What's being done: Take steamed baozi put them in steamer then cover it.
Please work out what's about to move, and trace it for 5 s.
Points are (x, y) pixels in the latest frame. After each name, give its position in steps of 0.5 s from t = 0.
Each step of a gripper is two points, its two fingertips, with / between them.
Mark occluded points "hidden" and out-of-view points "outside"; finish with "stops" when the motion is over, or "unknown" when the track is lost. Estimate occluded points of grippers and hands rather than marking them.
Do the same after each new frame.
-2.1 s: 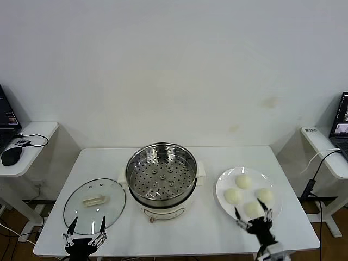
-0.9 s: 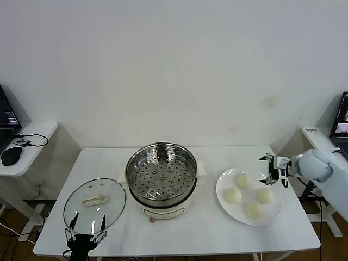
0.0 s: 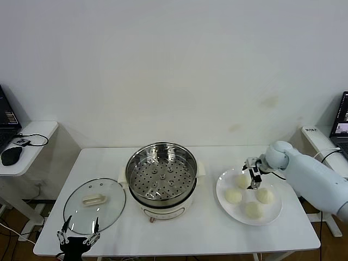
white baozi: (244, 182) (244, 182) (245, 180) (246, 176) (226, 143) (195, 143) (162, 152) (161, 157) (160, 159) stops
robot's left gripper: (71, 217)/(97, 219) (69, 217)/(96, 219) (68, 218)/(94, 219) (68, 216)/(95, 218) (68, 215)/(95, 216) (62, 215)/(90, 215) (58, 215)/(86, 215) (58, 213)/(86, 213) (59, 212)/(86, 212) (57, 208)/(85, 208) (59, 206)/(87, 206)
robot's right gripper: (244, 172)/(248, 190) (243, 174)/(246, 189) (244, 177)/(247, 188) (244, 166)/(246, 177) (215, 128)/(218, 140) (167, 135)/(175, 146) (157, 153)/(167, 160) (156, 158)/(167, 163) (153, 148)/(170, 158) (185, 128)/(196, 146) (228, 156)/(235, 177)

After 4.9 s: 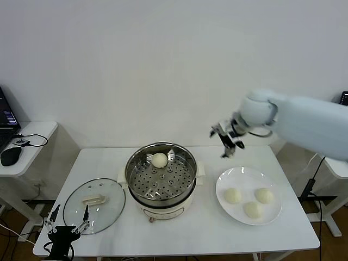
white baozi: (233, 196) (233, 196) (233, 196) (233, 195) (233, 195) (215, 173) (197, 151) (175, 156) (153, 167) (140, 174) (140, 175)
robot's left gripper: (59, 206)/(87, 206) (56, 207)/(83, 208) (53, 210)/(81, 210) (51, 211)/(79, 210) (51, 210)/(79, 210) (54, 205)/(82, 205) (51, 201)/(79, 201) (44, 200)/(73, 199) stops
robot's right gripper: (223, 149)/(230, 169) (238, 177)/(244, 197) (236, 186)/(242, 205) (232, 187)/(237, 205) (233, 187)/(236, 201) (230, 160)/(233, 174) (192, 141)/(195, 157) (158, 161)/(160, 176) (141, 168)/(143, 183) (141, 164)/(144, 183) (164, 146)/(170, 166)

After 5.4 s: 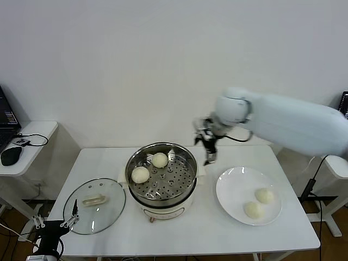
white baozi: (253, 210) (253, 210) (253, 210) (253, 210) (253, 209) (253, 206) (254, 184) (230, 152) (189, 164) (163, 177) (162, 188)
robot's left gripper: (47, 201)/(76, 200) (50, 207)/(78, 207) (49, 211)/(77, 210) (46, 211)/(75, 210) (46, 210)/(75, 210) (47, 209)/(75, 208) (48, 207)/(76, 206) (48, 206)/(76, 205) (43, 208)/(72, 207) (39, 208)/(69, 206) (40, 208)/(70, 206)
robot's right gripper: (208, 150)/(216, 170) (243, 179)/(251, 199) (254, 194)/(262, 215) (254, 200)/(262, 220) (252, 201)/(258, 218) (253, 198)/(258, 212) (254, 174)/(257, 189) (221, 142)/(224, 157) (174, 152)/(182, 165) (156, 177)/(169, 187) (156, 186)/(171, 193)

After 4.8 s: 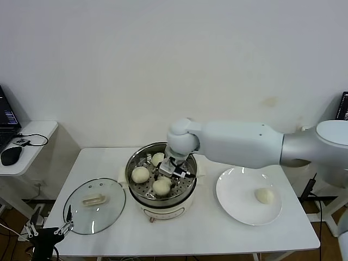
white baozi: (265, 196) (265, 196) (265, 196) (265, 196) (265, 196) (265, 196) (265, 195) (265, 193) (264, 180) (230, 153) (191, 155)
robot's left gripper: (40, 208)/(70, 206) (39, 208)/(69, 206) (40, 205)/(70, 204) (45, 203)/(74, 202) (48, 207)/(77, 206) (45, 207)/(74, 207) (44, 207)/(73, 206) (43, 207)/(73, 206) (45, 204)/(74, 204) stops
robot's right gripper: (157, 183)/(170, 191) (154, 181)/(173, 190) (176, 150)/(191, 166) (227, 153)/(236, 173) (257, 175)/(264, 194) (266, 184)/(272, 203) (263, 186)/(269, 204) (263, 189)/(267, 202) (263, 174)/(267, 187) (226, 141)/(229, 156) (188, 148)/(190, 163)

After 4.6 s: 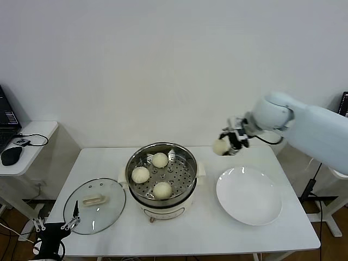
white baozi: (221, 147) (184, 157) (179, 169) stops
robot's left gripper: (47, 203)/(77, 202) (47, 202)/(76, 201) (47, 203)/(76, 202) (47, 202)/(76, 201) (46, 202)/(75, 200) (52, 204)/(80, 203) (52, 199)/(80, 201) (63, 196)/(81, 208) (77, 196)/(84, 211) (86, 189)/(89, 203) (87, 180)/(91, 194)
robot's right gripper: (217, 140)/(220, 155) (184, 151)/(186, 166) (180, 162)/(182, 176) (179, 161)/(181, 179) (182, 146)/(181, 166) (191, 138)/(180, 156) (231, 156)/(212, 167) (271, 188)/(249, 192) (285, 203)/(261, 204) (288, 211)/(264, 211) (289, 215)/(265, 215)

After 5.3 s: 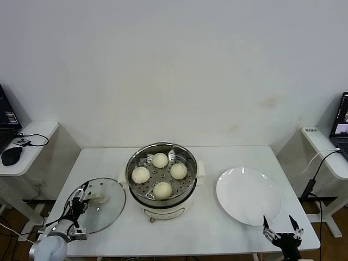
glass lid with cream handle: (94, 206) (93, 205) (85, 203) (66, 192) (80, 174) (108, 168) (137, 166) (156, 167) (162, 171) stops
robot's left gripper: (87, 181)/(90, 193) (87, 187)/(88, 191) (81, 185)/(82, 187) (57, 174)/(58, 175) (62, 152)/(63, 153) (102, 146)/(103, 147) (131, 140)/(132, 142) (152, 145)/(153, 147) (157, 149)/(158, 150) (157, 149)/(157, 151) (153, 146)/(155, 155)
robot's right gripper: (289, 216)/(265, 216) (287, 215)/(263, 214) (284, 212)/(259, 213) (279, 209)/(255, 211) (274, 210)/(250, 212) (266, 210)/(243, 213) (261, 213)/(238, 217) (258, 214)/(236, 218) (255, 216)/(233, 220) (253, 216)/(231, 221) (252, 216)/(229, 221)

